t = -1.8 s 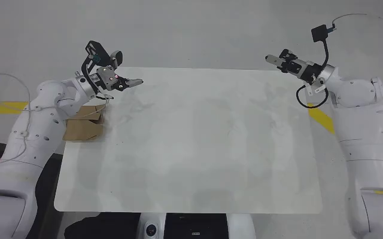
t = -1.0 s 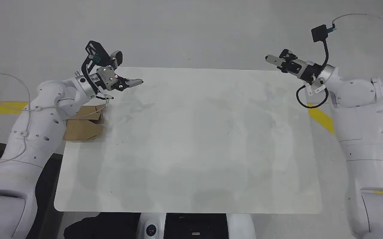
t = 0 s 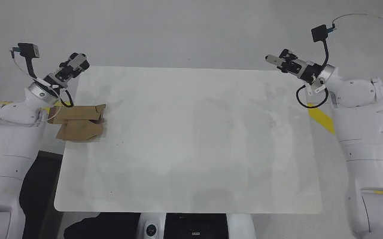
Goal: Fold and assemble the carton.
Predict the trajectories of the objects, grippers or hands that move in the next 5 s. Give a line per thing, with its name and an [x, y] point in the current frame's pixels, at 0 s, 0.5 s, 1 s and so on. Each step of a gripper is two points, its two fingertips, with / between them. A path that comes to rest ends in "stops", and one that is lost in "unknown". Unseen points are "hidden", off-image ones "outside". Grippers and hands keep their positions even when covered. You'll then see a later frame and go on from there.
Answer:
brown cardboard carton: [78, 122] [78, 122] [78, 122] [78, 122] [78, 122] [78, 121] [74, 114] [69, 82] [99, 61] [150, 76] [171, 110]
robot's left gripper: [84, 58]/[84, 55] [58, 70]/[42, 61] [33, 92]/[16, 80] [26, 119]/[11, 104] [45, 127]/[40, 112] [59, 122]/[56, 112] [51, 108]/[51, 108] [39, 73]/[39, 73] [70, 38]/[70, 38] [134, 51]/[134, 50] [167, 82]/[167, 82]

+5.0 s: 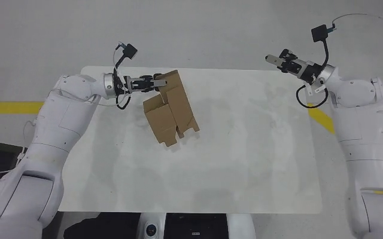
brown cardboard carton: [171, 110] [175, 127] [175, 128] [181, 131] [187, 135] [187, 133] [186, 128] [185, 124] [200, 90] [199, 85] [200, 86]
robot's left gripper: [167, 82]/[167, 82] [178, 99]/[178, 99] [178, 102]/[178, 102] [186, 103]/[186, 103] [193, 106]/[193, 106] [193, 104]/[193, 104] [193, 102]/[193, 102] [178, 84]/[180, 82] [160, 69]/[162, 63] [172, 85]/[175, 81] [179, 91]/[182, 87]
robot's right gripper: [266, 58]/[277, 55] [260, 66]/[267, 64] [228, 91]/[224, 91] [211, 98]/[207, 99] [205, 105]/[203, 103] [198, 109]/[198, 108] [197, 110]/[197, 110] [200, 103]/[200, 103] [221, 73]/[221, 73] stops

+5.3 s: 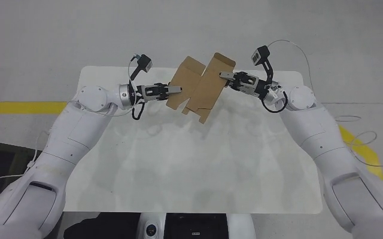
brown cardboard carton: [201, 87] [194, 96] [195, 114] [197, 120] [197, 124] [197, 124] [198, 124] [200, 123] [201, 126] [204, 125] [206, 119]
robot's left gripper: [182, 89]/[182, 89] [176, 91]/[176, 91] [178, 111]/[178, 111] [179, 116]/[179, 115] [181, 119]/[181, 119] [181, 119]/[181, 119] [181, 119]/[181, 119] [183, 118]/[183, 118] [185, 121]/[185, 121] stops
robot's right gripper: [219, 74]/[219, 74] [235, 74]/[227, 84] [234, 95]/[229, 103] [229, 104]/[227, 108] [229, 104]/[227, 108] [229, 104]/[227, 108] [229, 104]/[227, 108] [229, 106]/[228, 109] [227, 119]/[226, 118] [222, 128]/[221, 126] [220, 128]/[220, 128]

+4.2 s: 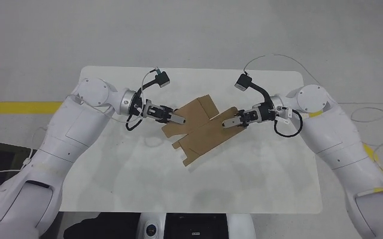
brown cardboard carton: [202, 128] [205, 122] [207, 116] [210, 110] [207, 100] [206, 99] [204, 99] [203, 99] [202, 99] [202, 100] [201, 110]
robot's left gripper: [186, 122]/[186, 122] [185, 122]/[185, 122] [180, 112]/[181, 112] [176, 98]/[170, 90] [181, 98]/[176, 90] [177, 92]/[168, 83] [178, 90]/[169, 81] [180, 92]/[175, 84] [182, 92]/[181, 91] [180, 91]/[180, 91] [181, 103]/[181, 103]
robot's right gripper: [224, 125]/[222, 123] [220, 128]/[220, 127] [221, 125]/[221, 125] [228, 113]/[228, 113] [223, 106]/[223, 106] [222, 105]/[222, 105] [219, 105]/[219, 105] [218, 105]/[218, 105] [218, 105]/[218, 105] [218, 105]/[218, 105] [236, 98]/[238, 95]

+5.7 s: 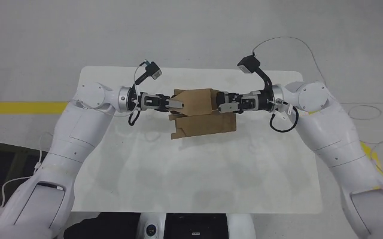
brown cardboard carton: [202, 114] [201, 113] [203, 113] [206, 111] [205, 111] [207, 110] [207, 109] [207, 110] [205, 109] [207, 106] [204, 113]
robot's left gripper: [184, 106]/[184, 106] [187, 104]/[187, 104] [187, 104]/[187, 104] [187, 105]/[187, 105] [188, 106]/[188, 106] [189, 106]/[189, 106] [186, 105]/[183, 101] [188, 103]/[175, 94] [197, 104]/[186, 96] [187, 96]/[174, 87] [179, 94]/[167, 85]
robot's right gripper: [221, 110]/[214, 102] [217, 106]/[209, 104] [217, 103]/[210, 103] [214, 98]/[208, 100] [207, 101]/[205, 102] [204, 103]/[204, 103] [204, 104]/[204, 104] [203, 105]/[203, 105] [200, 103]/[200, 103] [204, 100]/[204, 100] [200, 109]/[199, 109]

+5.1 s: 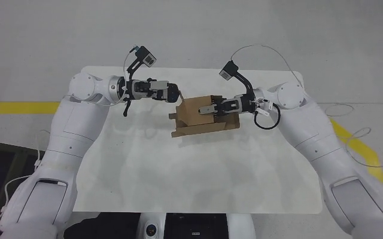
brown cardboard carton: [203, 115] [201, 118] [204, 111] [212, 94] [211, 84] [206, 79] [201, 78] [202, 82] [206, 90] [210, 104] [210, 105]
robot's left gripper: [179, 94]/[168, 84] [188, 99]/[178, 89] [181, 93]/[173, 84] [184, 98]/[175, 91] [189, 101]/[181, 95] [194, 104]/[187, 98] [191, 99]/[183, 91] [189, 99]/[181, 91] [178, 98]/[170, 90] [168, 91]/[166, 97] [166, 89]/[169, 100]
robot's right gripper: [198, 111]/[198, 111] [195, 115]/[195, 115] [201, 106]/[201, 106] [208, 89]/[208, 89] [208, 75]/[208, 75] [202, 71]/[202, 71] [197, 78]/[197, 78] [194, 81]/[194, 81] [205, 85]/[205, 85] [206, 103]/[206, 103] [206, 103]/[206, 103]

